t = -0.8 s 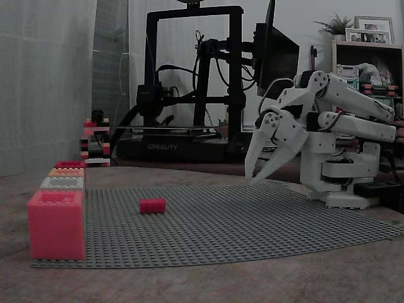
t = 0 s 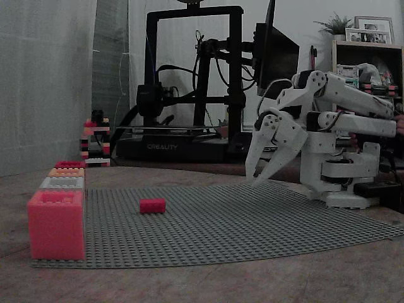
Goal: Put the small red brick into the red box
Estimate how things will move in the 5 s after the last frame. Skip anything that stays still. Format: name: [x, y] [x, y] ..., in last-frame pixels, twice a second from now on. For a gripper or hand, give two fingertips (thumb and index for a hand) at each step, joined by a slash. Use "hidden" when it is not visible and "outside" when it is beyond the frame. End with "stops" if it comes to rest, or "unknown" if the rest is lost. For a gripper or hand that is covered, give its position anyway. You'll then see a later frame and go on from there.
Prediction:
small red brick: [153, 206] [153, 206] [153, 206] [153, 206] [153, 206] [153, 206] [133, 183] [109, 158] [84, 148] [76, 158] hidden
human hand on the left: [355, 143]/[352, 138] [338, 129]/[333, 131] outside outside outside outside outside outside outside outside [324, 100]/[318, 101]
human hand on the right: [399, 119]/[394, 118] [393, 95]/[386, 96] [379, 90]/[373, 92] [376, 91]/[370, 92] [372, 91]/[366, 92] [371, 92]/[365, 93] [370, 93]/[364, 94] [366, 96]/[359, 98] [359, 104]/[352, 106] [361, 103]/[354, 105] [374, 95]/[368, 96]
gripper: [251, 183]/[251, 183] [218, 161]/[218, 161] [168, 175]/[165, 175] [162, 186]/[156, 188] [159, 200]/[153, 203] [157, 207]/[152, 210] [150, 208]/[148, 209] [101, 149]/[97, 147] [84, 151]/[81, 148] [78, 158]/[70, 149] [90, 128]/[89, 128]

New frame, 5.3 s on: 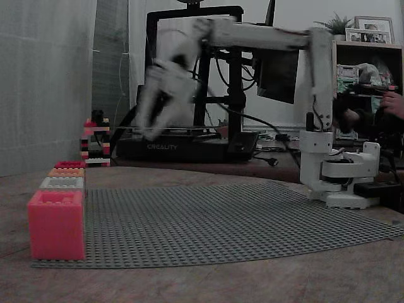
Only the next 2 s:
human hand on the left: [342, 117]/[335, 122] [353, 134]/[348, 133] outside outside outside
human hand on the right: [390, 95]/[383, 95] [399, 117]/[394, 119] [400, 123]/[396, 124] stops
gripper: [138, 135]/[138, 135] [240, 173]/[240, 173] [248, 178]/[248, 178] stops

